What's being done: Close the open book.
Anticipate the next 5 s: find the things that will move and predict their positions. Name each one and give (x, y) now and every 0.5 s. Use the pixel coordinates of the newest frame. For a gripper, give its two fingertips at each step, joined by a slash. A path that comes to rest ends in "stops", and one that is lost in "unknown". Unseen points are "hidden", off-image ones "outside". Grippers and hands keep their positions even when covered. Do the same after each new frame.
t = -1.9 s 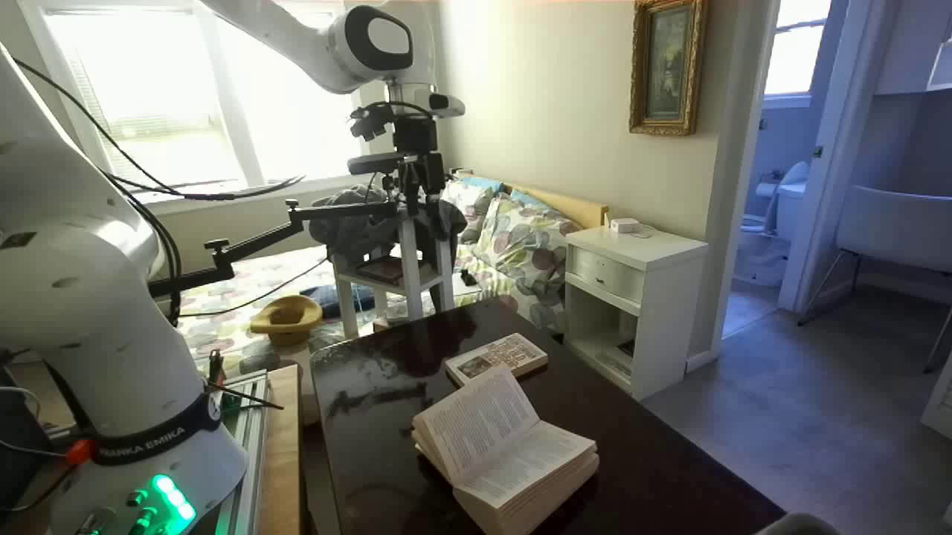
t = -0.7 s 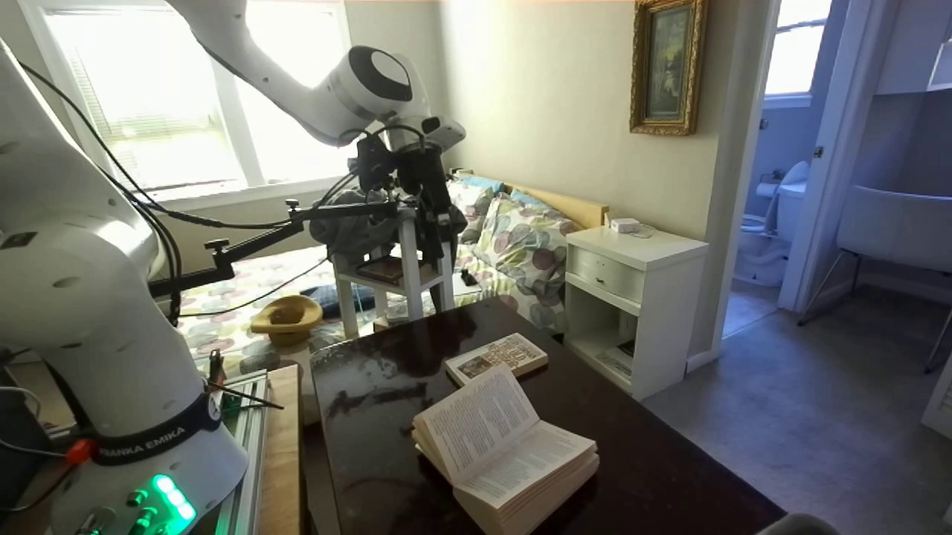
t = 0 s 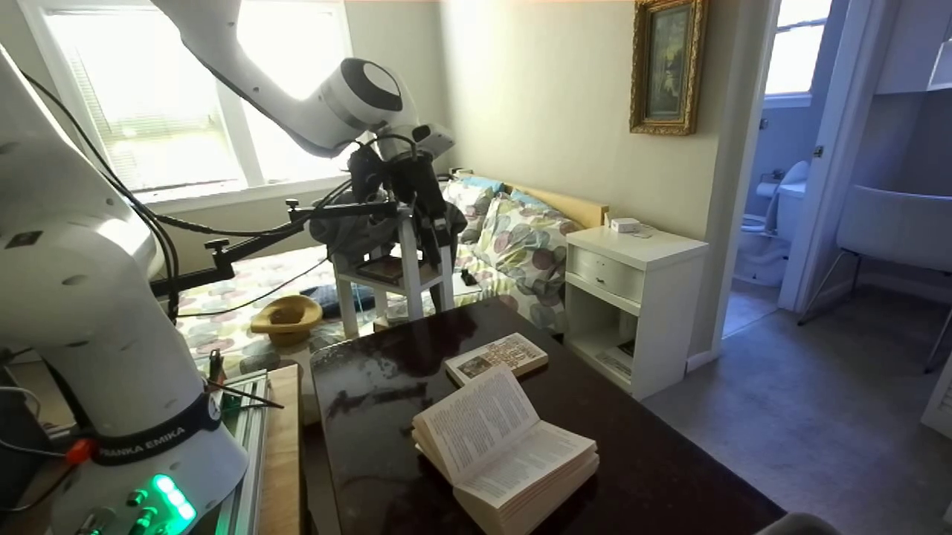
gripper: (448, 244)/(439, 261) (451, 261)/(443, 278) (450, 286)/(445, 291) (446, 299)/(439, 306) (447, 296)/(439, 302) (450, 324)/(443, 324) (462, 348)/(449, 348) (454, 383)/(438, 380) (450, 395)/(435, 396) (452, 396)/(436, 401) (451, 403)/(433, 410)

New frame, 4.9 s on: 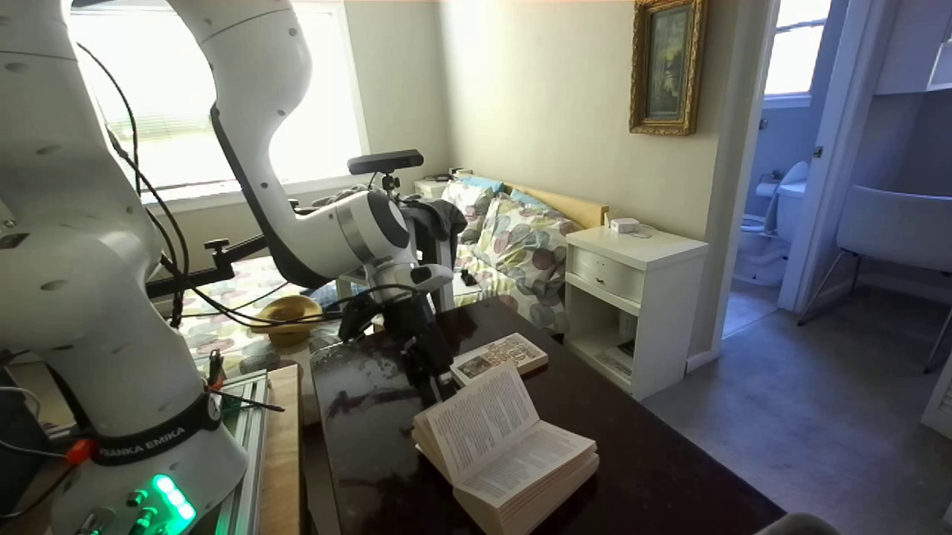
gripper: (452, 400)/(435, 406) (450, 408)/(432, 415) (450, 410)/(432, 419) (448, 423)/(438, 428) (451, 422)/(442, 428) (460, 400)/(443, 415) (460, 397)/(442, 411) (463, 399)/(444, 415) (468, 401)/(448, 421) (470, 399)/(450, 422) (472, 394)/(453, 417)

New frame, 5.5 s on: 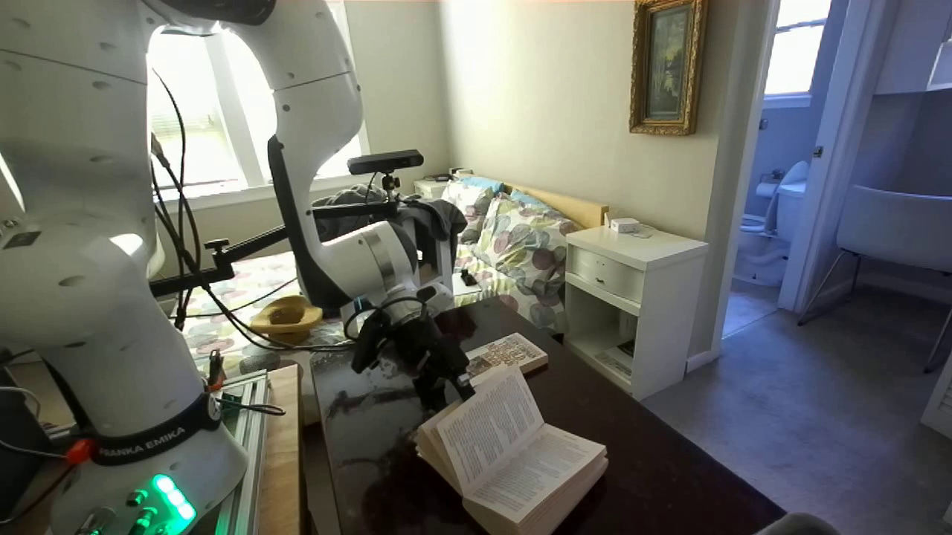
thick paperback with purple cover: (512, 453) (512, 453) (512, 453) (513, 452) (516, 452) (518, 452) (518, 453) (525, 463) (531, 473) (535, 480) (535, 480)
gripper: (473, 401)/(455, 423) (476, 402)/(459, 425) (483, 386)/(469, 414) (486, 377)/(476, 404) (479, 392)/(475, 417) (473, 396)/(473, 418) (459, 406)/(464, 426) (458, 401)/(468, 426) (458, 396)/(470, 423) (462, 395)/(473, 412) (477, 357)/(483, 353)

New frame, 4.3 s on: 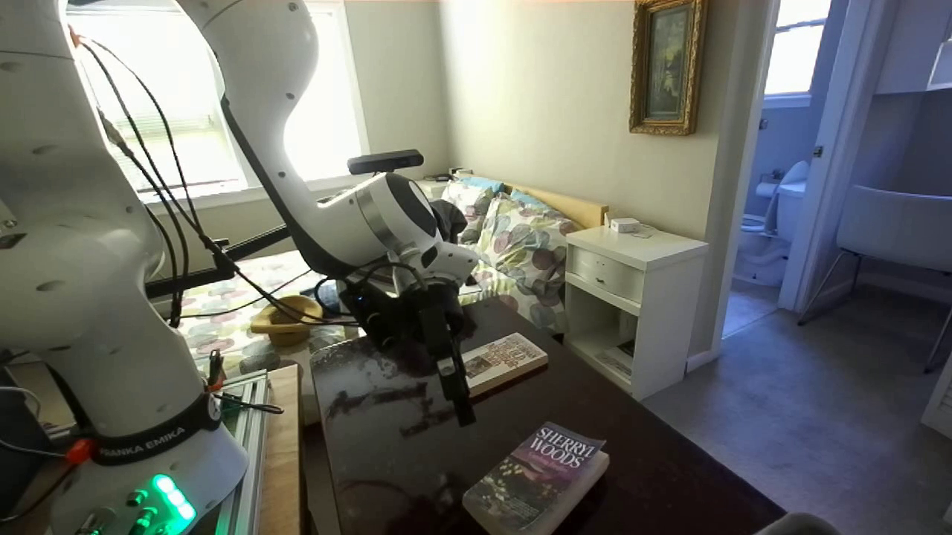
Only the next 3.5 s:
gripper: (461, 396)/(472, 420) (471, 371)/(480, 372) (481, 337)/(478, 325) (479, 333)/(470, 317) (470, 331)/(459, 315) (458, 321)/(449, 309) (449, 313)/(440, 305) (447, 312)/(439, 305)

